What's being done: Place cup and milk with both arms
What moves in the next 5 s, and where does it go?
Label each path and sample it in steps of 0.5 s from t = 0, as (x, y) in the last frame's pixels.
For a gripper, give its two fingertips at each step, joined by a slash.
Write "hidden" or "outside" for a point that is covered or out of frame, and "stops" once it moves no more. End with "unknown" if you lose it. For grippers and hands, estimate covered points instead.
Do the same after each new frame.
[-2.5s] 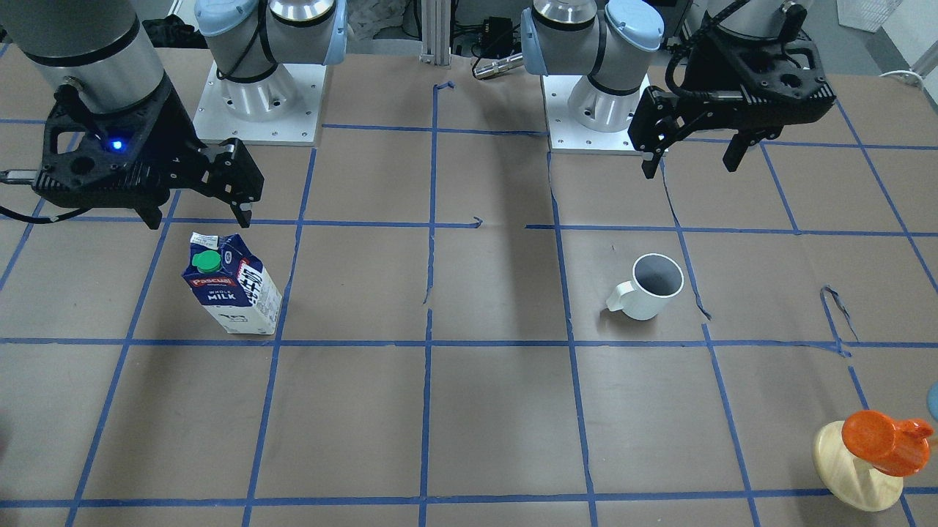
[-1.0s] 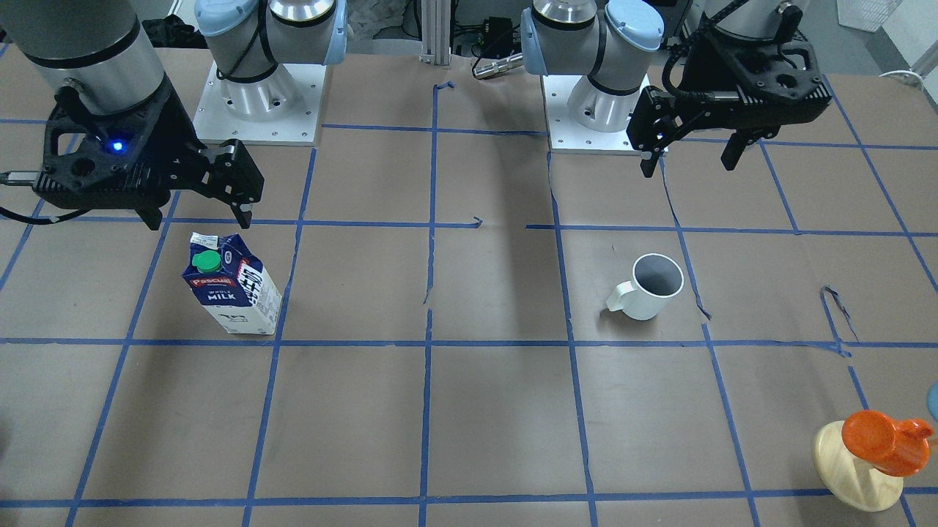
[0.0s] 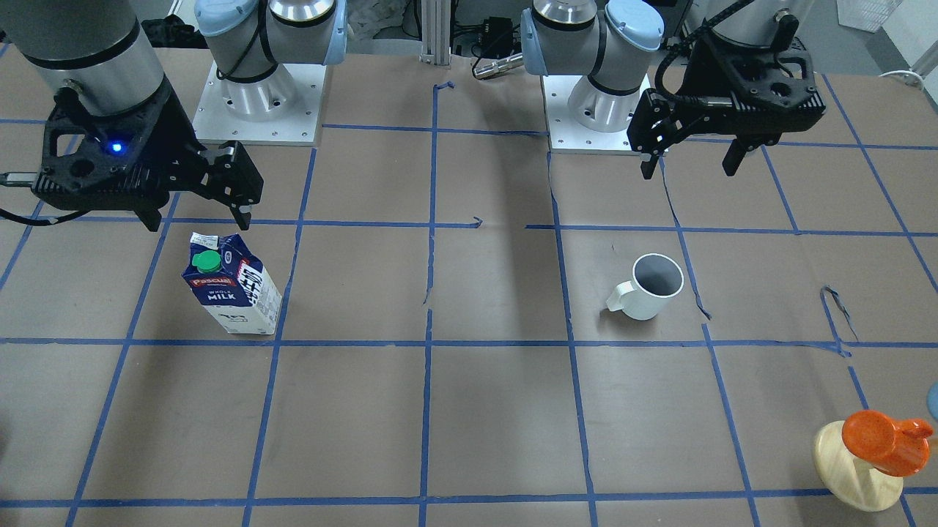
white mug: (648, 287) (648, 287) (648, 287) (647, 288) (646, 289) (620, 287) (545, 280) (470, 273) (441, 268) (430, 263) (429, 261)
robot's left gripper: (723, 171)/(649, 175) (766, 196)/(697, 197) (742, 266)/(688, 265) (709, 283)/(662, 282) (689, 287)/(653, 287) (662, 288)/(659, 288) (602, 286)/(600, 287) (502, 265)/(499, 265) (454, 246)/(452, 246) (455, 247)/(449, 248) (477, 249)/(446, 253)
robot's right gripper: (243, 222)/(161, 223) (243, 222)/(161, 223) (243, 222)/(161, 223) (243, 222)/(162, 223) (244, 222)/(162, 223) (243, 220)/(161, 221) (245, 213)/(163, 214) (246, 214)/(165, 216) (247, 218)/(168, 220) (237, 224)/(160, 226) (239, 246)/(169, 249)

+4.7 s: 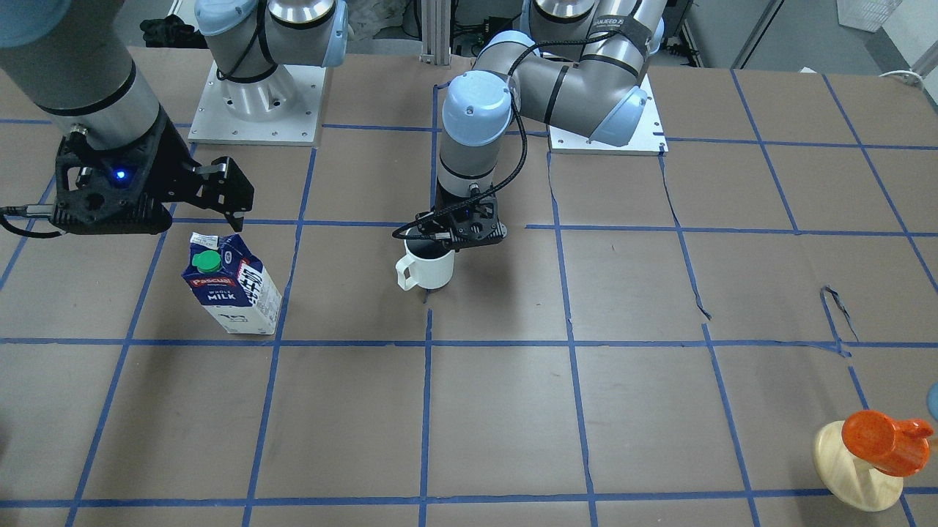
blue and white milk carton: (233, 284) (233, 284) (233, 284) (233, 284) (240, 285) (254, 288) (289, 279) (349, 256) (358, 251) (366, 245) (369, 243)
robot's left gripper: (463, 247)/(444, 250) (495, 248)/(455, 253) (597, 231)/(543, 232) (680, 187)/(607, 184) (707, 169)/(635, 167) (728, 166)/(653, 163) stops
robot's right gripper: (233, 229)/(158, 231) (244, 252)/(176, 255) (244, 256)/(179, 258) (247, 255)/(189, 256) (238, 257)/(208, 257) (236, 260)/(209, 261) (291, 251)/(264, 252) (361, 223)/(336, 222) (376, 214)/(352, 213) (384, 213)/(342, 212) (384, 213)/(323, 211)

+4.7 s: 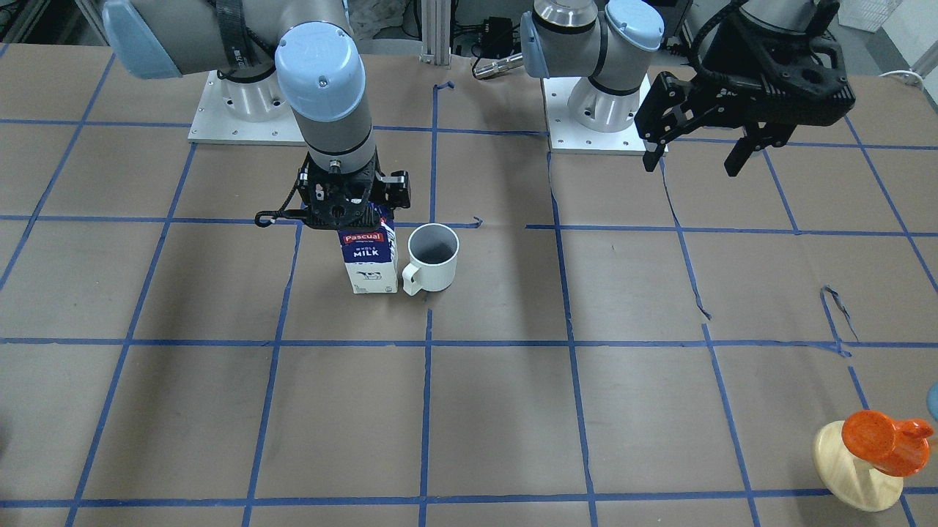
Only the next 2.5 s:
robot's right gripper: (388, 213)/(335, 211) (371, 213)/(306, 211) (273, 204)/(201, 189) (248, 203)/(174, 187) (270, 185)/(187, 184) (285, 184)/(202, 186)

